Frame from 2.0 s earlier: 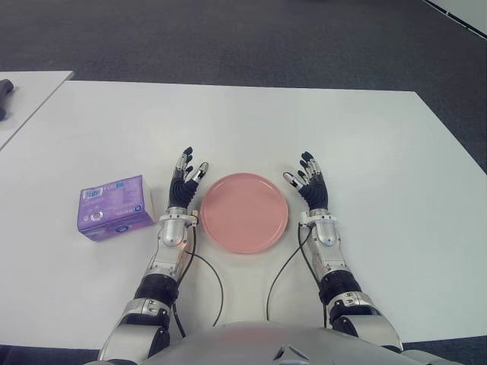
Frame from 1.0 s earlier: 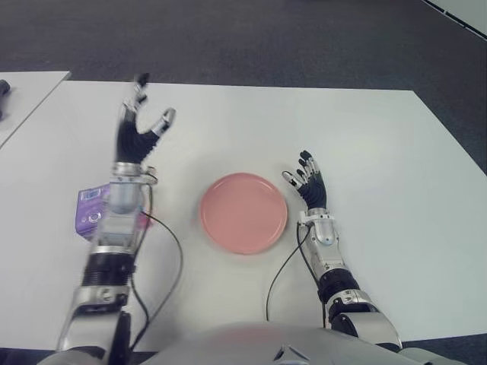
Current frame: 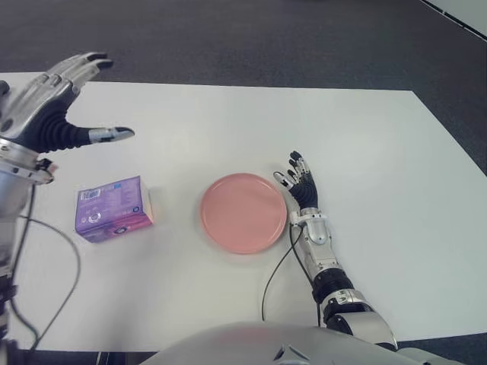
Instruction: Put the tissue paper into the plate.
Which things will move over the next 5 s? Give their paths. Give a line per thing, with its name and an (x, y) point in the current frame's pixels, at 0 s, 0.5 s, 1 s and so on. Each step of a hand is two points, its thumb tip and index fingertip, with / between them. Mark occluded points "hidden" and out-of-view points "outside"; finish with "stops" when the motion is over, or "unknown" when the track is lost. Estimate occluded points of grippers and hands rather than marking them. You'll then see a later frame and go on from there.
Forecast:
left robot hand: (134, 133)/(113, 63) (123, 177)/(115, 118) (119, 210)/(119, 161) (126, 225)/(123, 187) (127, 227)/(125, 192) (120, 217)/(119, 182) (120, 211)/(121, 173) (121, 211)/(122, 173) (125, 213)/(127, 177) (129, 213)/(130, 178) (132, 213)/(134, 178)

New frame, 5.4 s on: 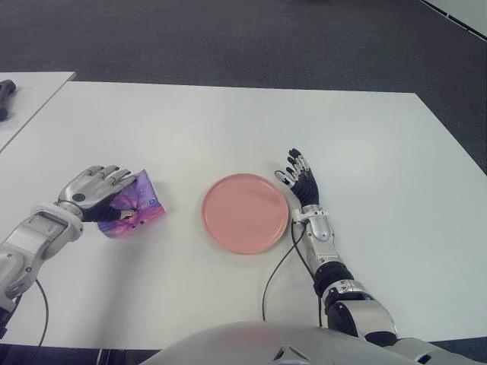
left robot hand: (135, 213)/(136, 178) (134, 213)/(136, 178) (133, 213)/(135, 177) (135, 207)/(135, 170) (137, 204)/(136, 167) (140, 207)/(139, 170) (145, 218)/(147, 182) (151, 227)/(154, 193) (155, 226)/(157, 192) (151, 221)/(153, 187) (148, 219)/(149, 184)

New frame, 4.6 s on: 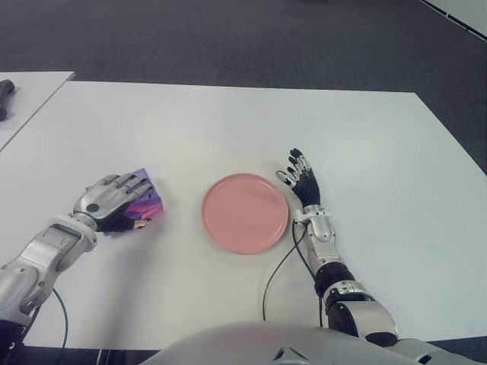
purple tissue pack: (125, 202) (123, 202) (108, 191) (107, 185) (104, 182) (101, 180) (95, 182) (87, 190) (84, 194) stops
left robot hand: (151, 220)/(152, 186) (147, 218)/(148, 184) (125, 208)/(127, 170) (120, 206)/(130, 171) (116, 204)/(126, 170) (114, 202)/(123, 170) (113, 201)/(116, 172) (115, 200)/(107, 172) (118, 198)/(106, 171) stops
right robot hand: (276, 171)/(292, 150) (279, 172)/(294, 150) (280, 173)/(295, 150) (283, 173)/(297, 150) (285, 173)/(299, 151) stops

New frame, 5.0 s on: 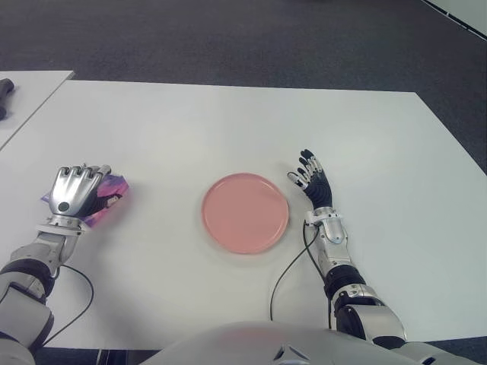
purple tissue pack: (85, 194) (90, 170) (108, 146) (149, 138) (204, 143) (244, 166) (252, 176) (254, 183) (256, 189) (259, 195) (258, 205)
left robot hand: (121, 195)/(110, 169) (126, 172)/(113, 144) (144, 151)/(130, 120) (181, 147)/(172, 113) (230, 156)/(230, 122) (263, 180)/(271, 148) (269, 192)/(282, 161) (270, 201)/(285, 171) (271, 209)/(288, 179) (273, 217)/(291, 187) (274, 229)/(294, 193)

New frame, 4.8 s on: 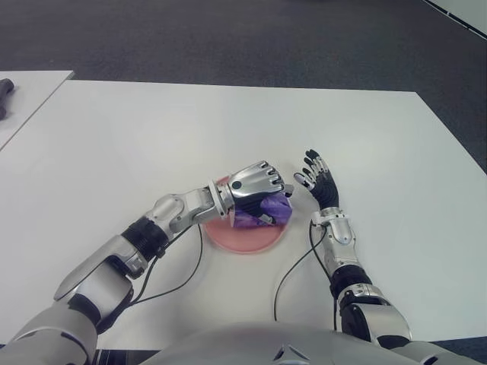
left robot hand: (275, 223)/(291, 192) (274, 240)/(297, 195) (277, 240)/(298, 189) (279, 232)/(297, 179) (279, 209)/(290, 154) (279, 187)/(283, 129) (240, 132)/(223, 69) (186, 107)/(158, 59) (164, 121)/(139, 92) (171, 143)/(151, 122) (180, 150)/(161, 130)

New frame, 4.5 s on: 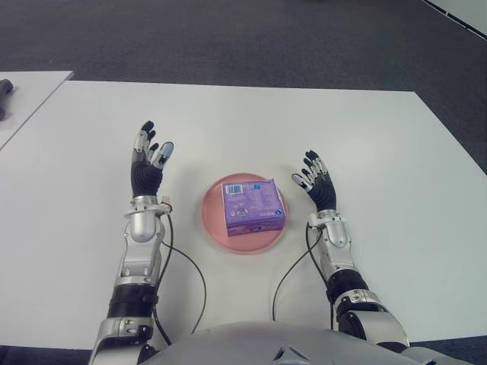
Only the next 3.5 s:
left robot hand: (171, 143)/(151, 122) (180, 150)/(161, 130) (189, 157)/(170, 137) (198, 164)/(180, 145) (210, 168)/(193, 150) (220, 167)/(204, 149) (220, 163)/(204, 142) (214, 161)/(199, 141)

